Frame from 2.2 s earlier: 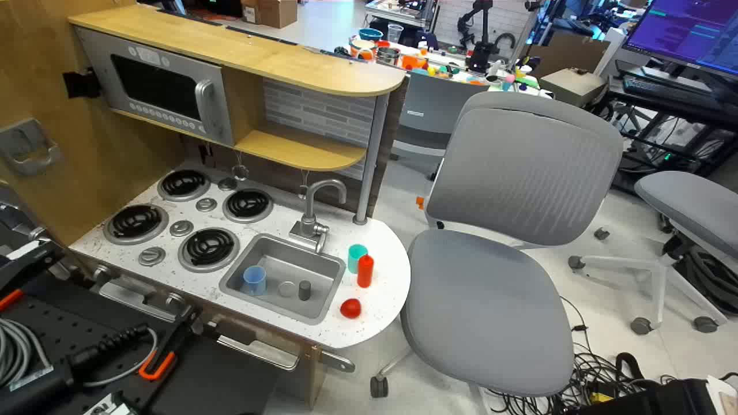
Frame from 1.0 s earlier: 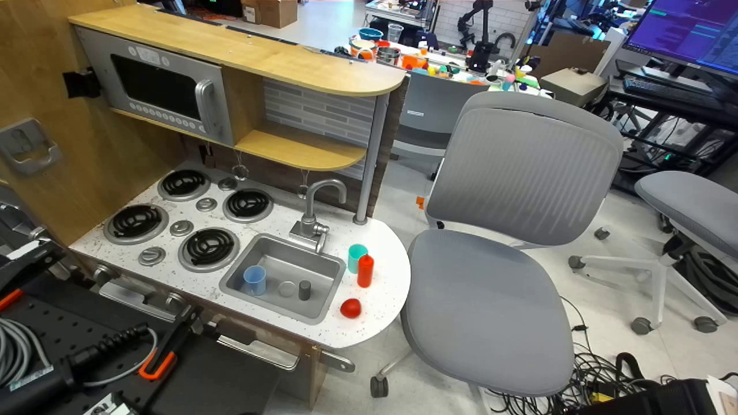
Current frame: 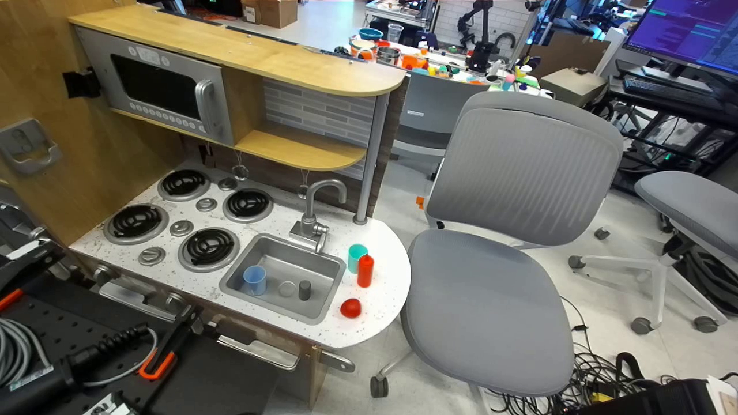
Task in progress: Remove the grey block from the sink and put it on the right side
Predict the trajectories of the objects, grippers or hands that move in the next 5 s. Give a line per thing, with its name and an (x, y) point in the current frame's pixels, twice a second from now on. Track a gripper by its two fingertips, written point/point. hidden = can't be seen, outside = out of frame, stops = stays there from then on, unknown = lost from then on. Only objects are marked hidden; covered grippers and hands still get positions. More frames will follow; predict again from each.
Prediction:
gripper: outside (93, 169)/(29, 134) (196, 179)/(147, 159) (254, 206)/(213, 188) (293, 233)/(255, 216) (306, 255)/(272, 239) (316, 268)/(284, 254) (321, 281)/(290, 267) (321, 287)/(291, 273) (314, 289)/(285, 277) (314, 285)/(302, 280)

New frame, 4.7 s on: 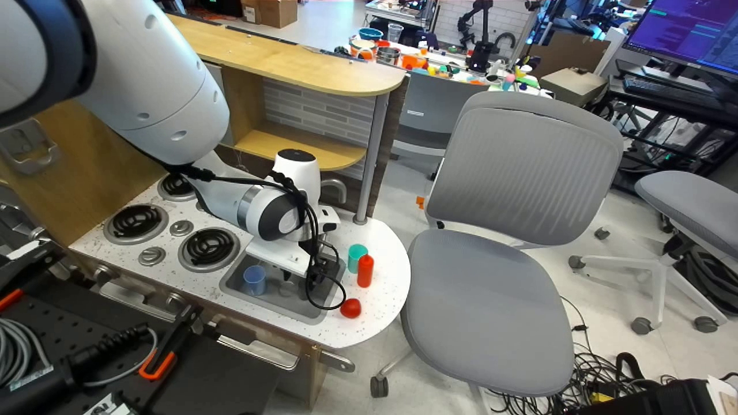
grey cylindrical block: (304, 290) (307, 290) (298, 269) (288, 267) (296, 290) (327, 319) (340, 331) (338, 323) (336, 319) (334, 322) (332, 325)
gripper: (313, 287)/(289, 278) (315, 285)/(306, 282) (314, 273)/(305, 269) (290, 258)/(282, 252) (307, 285)/(299, 277) (346, 317)/(338, 307) (350, 333)/(343, 322) (350, 318)/(344, 309) (343, 317)/(337, 308) (341, 323)/(336, 314) (345, 318)/(330, 294)

